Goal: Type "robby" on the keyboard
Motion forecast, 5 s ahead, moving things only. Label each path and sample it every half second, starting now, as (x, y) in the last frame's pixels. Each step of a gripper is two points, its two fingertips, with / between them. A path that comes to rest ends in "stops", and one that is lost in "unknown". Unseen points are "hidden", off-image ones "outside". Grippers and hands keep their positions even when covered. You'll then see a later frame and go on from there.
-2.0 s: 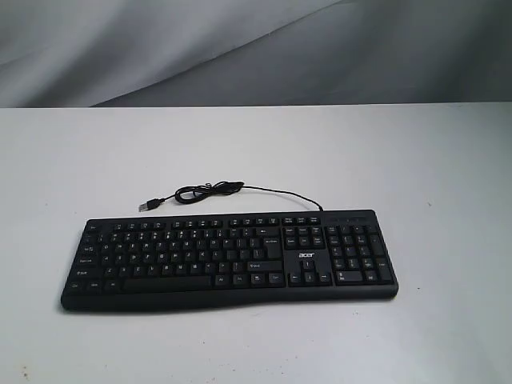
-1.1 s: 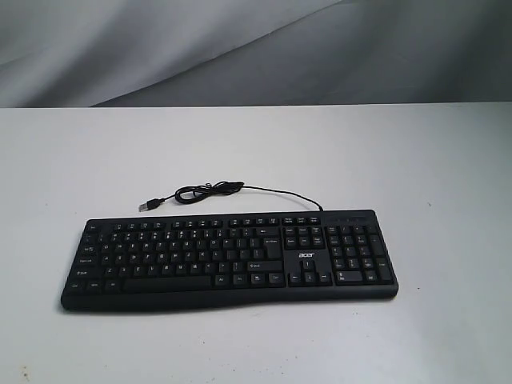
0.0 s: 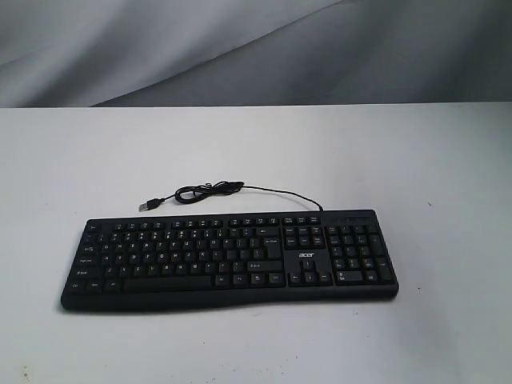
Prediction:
robot's right gripper: outside (323, 106)/(323, 106) (137, 177)/(137, 177) (133, 223)/(133, 223) (139, 238)/(139, 238) (135, 239)/(135, 239) (135, 239)/(135, 239) (135, 240)/(135, 240) (135, 240)/(135, 240) (135, 232)/(135, 232) (160, 206)/(160, 206)

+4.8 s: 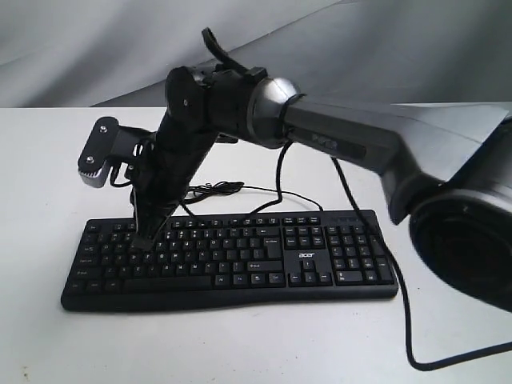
robot's right gripper: (140, 215)/(140, 215) (185, 217)/(185, 217) (197, 229)/(197, 229) (207, 232)/(207, 232) (207, 233)/(207, 233) (206, 233)/(206, 233) (204, 231)/(204, 231) (174, 237)/(174, 237) (155, 255)/(155, 255) stops

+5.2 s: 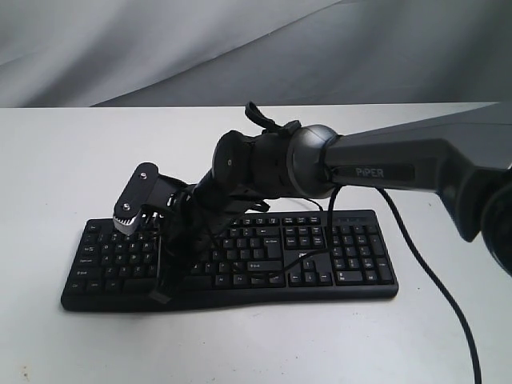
robot's right gripper: (157, 258)/(157, 258) (159, 263)/(159, 263) (154, 246)/(154, 246) (158, 259)/(158, 259) (159, 259)/(159, 259) (157, 224)/(157, 224) (164, 236)/(164, 236) (165, 238)/(165, 238) (165, 240)/(165, 240) (164, 120)/(164, 120) outside

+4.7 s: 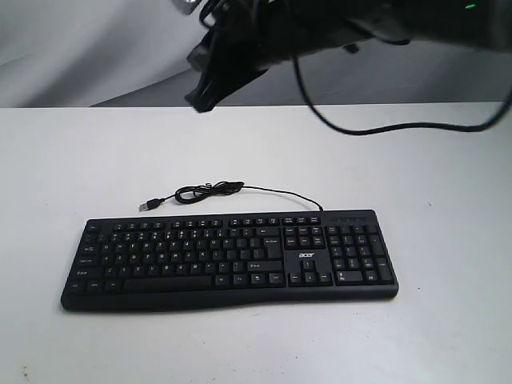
robot's right gripper: (196, 54)/(196, 54) outside outside outside outside outside outside outside outside outside outside

